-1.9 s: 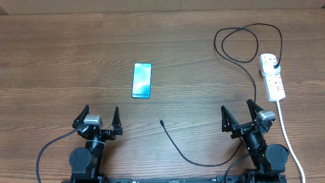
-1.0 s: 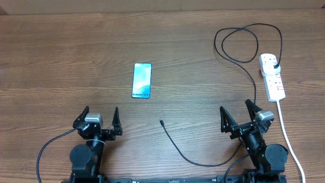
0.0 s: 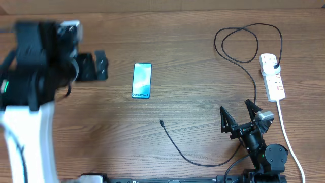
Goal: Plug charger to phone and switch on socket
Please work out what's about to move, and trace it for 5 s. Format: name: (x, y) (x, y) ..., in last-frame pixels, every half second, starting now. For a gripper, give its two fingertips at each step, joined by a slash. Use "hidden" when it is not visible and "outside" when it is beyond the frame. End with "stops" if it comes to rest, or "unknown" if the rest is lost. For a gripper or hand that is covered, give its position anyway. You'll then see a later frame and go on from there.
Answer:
robot's left gripper: (75, 64)/(108, 62) (118, 71)/(130, 71) (135, 83)/(135, 83) (142, 86)/(142, 86) (142, 87)/(142, 87) (150, 81)/(152, 81) (152, 81)/(157, 80) (137, 70)/(159, 68) (132, 80)/(153, 80) stops

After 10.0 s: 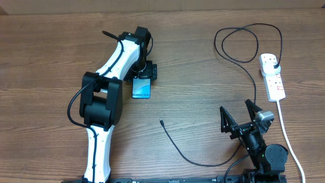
blue-screen Galaxy phone: (142, 81) (142, 81) (142, 82) (142, 82) (142, 82) (142, 82) (143, 82) (143, 84) (147, 91) (155, 98) (161, 100)
robot's left gripper: (133, 81)/(153, 80) (134, 81)/(151, 80) (135, 82)/(151, 81) (135, 82)/(151, 81) (135, 82)/(151, 81) (135, 82)/(152, 81) (134, 82)/(152, 81) (135, 83)/(151, 82) (141, 91)/(156, 90) (150, 99)/(163, 94) (155, 101)/(167, 96)
robot's right gripper: (223, 107)/(246, 101) (223, 107)/(246, 101) (221, 109)/(244, 100) (244, 93)/(274, 85) (217, 73)/(237, 72) (194, 80)/(208, 83) (179, 86)/(196, 91) (174, 87)/(192, 91) (166, 93)/(184, 96) (159, 97)/(176, 101) (156, 102)/(167, 105)

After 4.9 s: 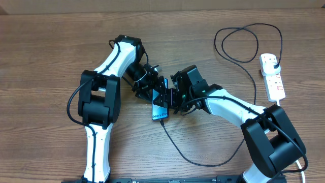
blue-screen Galaxy phone: (160, 100) (163, 100) (164, 101) (158, 77) (155, 65) (155, 64) (148, 72) (141, 86) (146, 102) (144, 107) (144, 109)
robot's left gripper: (154, 101)/(167, 96) (158, 101)/(170, 96) (156, 100)/(173, 95) (154, 76)/(165, 73) (158, 60)/(162, 59) (161, 58)/(162, 58) (162, 67)/(162, 67) (140, 80)/(140, 80) (146, 95)/(147, 95) (144, 101)/(145, 101) (143, 103)/(144, 103)
robot's right gripper: (156, 102)/(168, 105) (164, 106)/(164, 106) (164, 106)/(164, 106) (160, 84)/(160, 84) (154, 74)/(154, 74) (154, 76)/(154, 76) (152, 85)/(155, 87) (166, 94)/(183, 100) (170, 94)/(189, 100) stops

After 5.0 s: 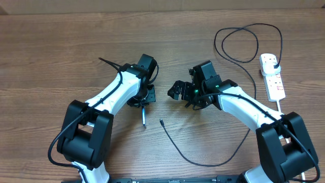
blue-screen Galaxy phone: (144, 109) (144, 110) (144, 111) (145, 112) (145, 114) (145, 116) (144, 114) (145, 114) (144, 115) (144, 115) (149, 116)
robot's left gripper: (143, 103)/(144, 103) (144, 103)/(144, 103) (142, 103)/(146, 103) (141, 107)/(147, 106) (140, 108)/(148, 107) (142, 110)/(147, 109) (144, 108)/(144, 107) (142, 108)/(146, 108) (140, 110)/(146, 109) (142, 110)/(146, 110) (146, 111)/(151, 111)

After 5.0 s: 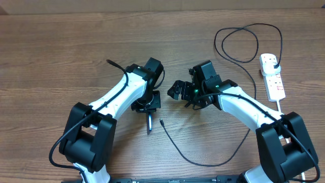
blue-screen Galaxy phone: (149, 116) (149, 116) (148, 117) (147, 117) (149, 98) (137, 85) (130, 82) stops
robot's left gripper: (146, 111)/(151, 111) (147, 112)/(150, 111) (146, 114)/(149, 114) (147, 114)/(147, 114) (153, 98)/(153, 98) (138, 82)/(138, 82) (132, 81)/(132, 80) (132, 83)/(132, 83) stops
robot's right gripper: (170, 93)/(189, 99) (170, 93)/(189, 99) (170, 93)/(189, 99) (170, 95)/(189, 100) (171, 101)/(192, 101) (161, 118)/(168, 114) (162, 129)/(169, 123) (165, 131)/(171, 127) (178, 122)/(183, 120) (178, 111)/(186, 109) (180, 109)/(184, 108)

